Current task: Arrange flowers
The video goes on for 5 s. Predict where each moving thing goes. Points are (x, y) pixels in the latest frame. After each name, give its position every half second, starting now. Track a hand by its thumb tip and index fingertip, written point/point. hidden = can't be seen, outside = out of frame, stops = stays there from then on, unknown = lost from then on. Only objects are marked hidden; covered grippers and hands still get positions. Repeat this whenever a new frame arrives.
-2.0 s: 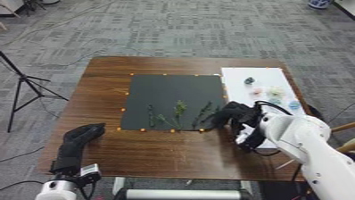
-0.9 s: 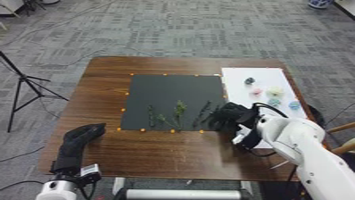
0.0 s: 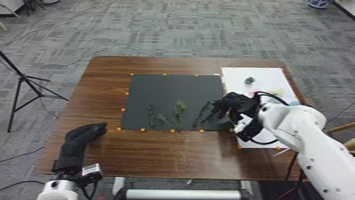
left hand: (105, 131)/(106, 123) (106, 130)/(108, 123) (108, 130)/(109, 123) (108, 131)/(109, 123) (108, 131)/(109, 123) (106, 130)/(106, 122) (95, 123)/(94, 114) (85, 116)/(82, 106) (81, 111)/(78, 101) (88, 109)/(86, 100) (95, 107)/(93, 98)
right hand: (212, 113)/(203, 121) (208, 109)/(204, 114) (210, 100)/(211, 100) (238, 92)/(243, 84) (250, 103)/(254, 95) (246, 108)/(245, 104) (203, 110)/(201, 106) (161, 113)/(157, 109) (135, 114)/(131, 110) stops

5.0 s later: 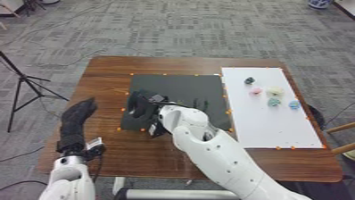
light teal flower: (274, 102) (274, 102) (274, 102) (274, 102) (275, 103) (271, 104) (267, 103) (266, 102) (263, 101) (206, 86) (159, 89)
left hand: (95, 107)/(93, 98) (92, 113)/(90, 104) (89, 119)/(87, 110) (87, 122)/(85, 114) (88, 121)/(87, 113) (89, 122)/(87, 114) (90, 122)/(89, 114) (91, 122)/(89, 115) (90, 123)/(89, 115) (88, 121)/(87, 113) (92, 119)/(91, 111)
right hand: (134, 116)/(130, 110) (182, 103)/(181, 96) (229, 91)/(233, 81) (263, 91)/(269, 81) (275, 106)/(278, 100) (272, 100)/(274, 95) (263, 95)/(268, 86) (259, 98)/(264, 88) (258, 102)/(260, 96) (205, 89)/(203, 82) (159, 92)/(157, 85)

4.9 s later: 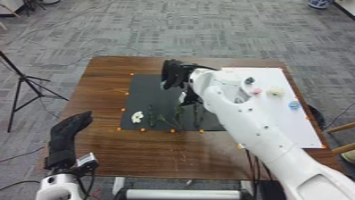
light teal flower: (165, 85) (138, 103) (143, 100) (143, 102) stops
left hand: (92, 119)/(91, 112) (93, 117)/(93, 108) (95, 116)/(94, 108) (97, 115)/(97, 107) (97, 113)/(96, 105) (88, 112)/(86, 104) (95, 123)/(94, 116) stops
right hand: (165, 88)/(163, 81) (138, 107)/(135, 100) (144, 103)/(141, 96) (146, 103)/(142, 92) (162, 92)/(162, 78) (226, 68)/(231, 50) (267, 88)/(274, 74) (292, 103)/(301, 92) (289, 104)/(294, 98) (261, 88)/(263, 83) (184, 87)/(185, 81)

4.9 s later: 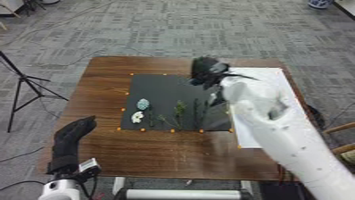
pink flower: hidden (256, 92) (256, 92) (256, 92) hidden (256, 92) (257, 93) (234, 87) (192, 94) (175, 103) (178, 102)
right hand: (191, 82)/(192, 77) (156, 104)/(155, 99) (160, 106)/(158, 99) (181, 94)/(181, 81) (224, 82)/(226, 66) (248, 91)/(250, 81) (253, 94)/(253, 87) (233, 89)/(233, 83) (192, 95)/(191, 90) (175, 104)/(172, 99) (178, 103)/(175, 98)

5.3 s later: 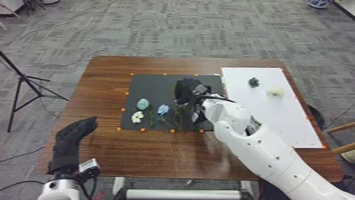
large cream flower: (275, 92) (275, 92) (275, 92) (274, 92) (268, 90) (251, 81) (229, 86) (207, 92) (203, 95) stops
right hand: (179, 103)/(176, 97) (179, 102)/(177, 94) (220, 90)/(225, 79) (256, 84)/(264, 71) (263, 96)/(268, 85) (246, 84)/(251, 77) (224, 91)/(228, 82) (202, 97)/(206, 87) (218, 83)/(225, 71) (239, 79)/(247, 67) (247, 88)/(252, 80)

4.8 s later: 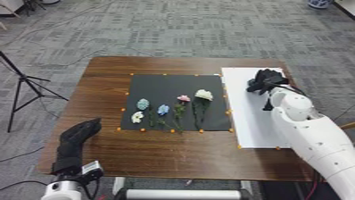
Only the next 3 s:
dark blue-grey flower: (252, 83) (246, 82) (242, 88) (221, 110) (213, 115) stops
left hand: (100, 126)/(100, 118) (100, 127)/(99, 119) (101, 127)/(100, 119) (102, 128)/(103, 120) (102, 129)/(103, 121) (102, 129)/(102, 121) (105, 120)/(105, 112)
right hand: (247, 89)/(254, 81) (245, 85)/(250, 78) (244, 92)/(247, 84) (225, 113)/(224, 106) (222, 111)/(223, 102) (238, 90)/(240, 81) (265, 70)/(278, 52)

